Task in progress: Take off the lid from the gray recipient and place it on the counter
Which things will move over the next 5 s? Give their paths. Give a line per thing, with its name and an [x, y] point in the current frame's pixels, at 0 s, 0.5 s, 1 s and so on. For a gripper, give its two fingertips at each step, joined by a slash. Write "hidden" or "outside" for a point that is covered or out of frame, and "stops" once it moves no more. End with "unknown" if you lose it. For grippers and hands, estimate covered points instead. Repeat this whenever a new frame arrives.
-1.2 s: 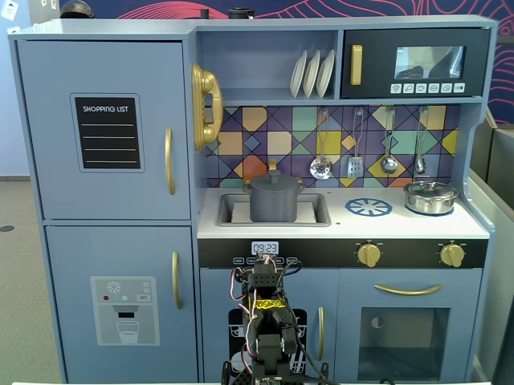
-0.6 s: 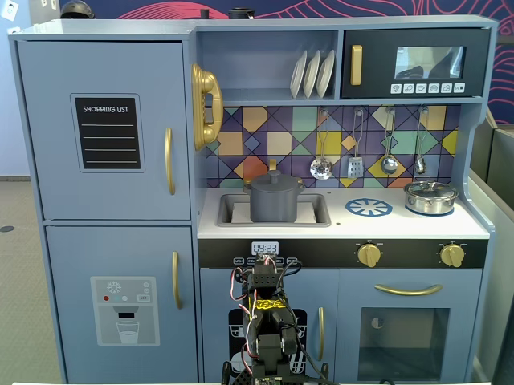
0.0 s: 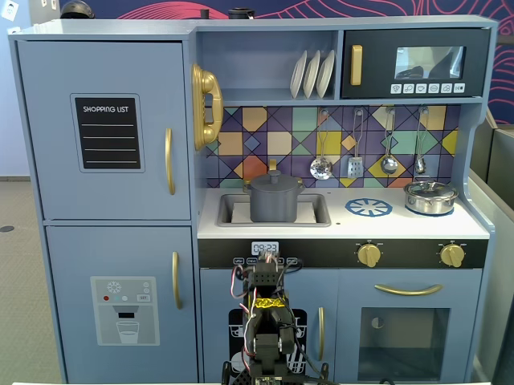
gray pot lid: [274, 181] [274, 181] [274, 181] [274, 181] [274, 181] [274, 180] [274, 180] [302, 170] [339, 187] [353, 203] [356, 209]
black robot gripper: [263, 287]/[269, 287] [263, 240]/[275, 240] [263, 194]/[281, 192] [266, 181]/[284, 180] [269, 177]/[285, 177] [269, 176]/[281, 175] [270, 174]/[278, 174] [297, 163]/[305, 164] [334, 180]/[342, 182] [346, 194]/[356, 196] [345, 197]/[359, 197]

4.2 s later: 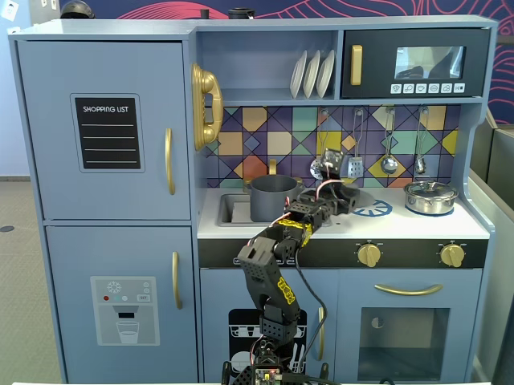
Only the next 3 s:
gray pot lid: [352, 199] [354, 205] [357, 212] [359, 217] stops
black robot gripper: [347, 192]/[355, 195] [346, 195]/[357, 196] [345, 198]/[360, 198] [328, 202]/[344, 203] [278, 269]/[287, 270] [263, 295]/[269, 295] [263, 290]/[269, 290]

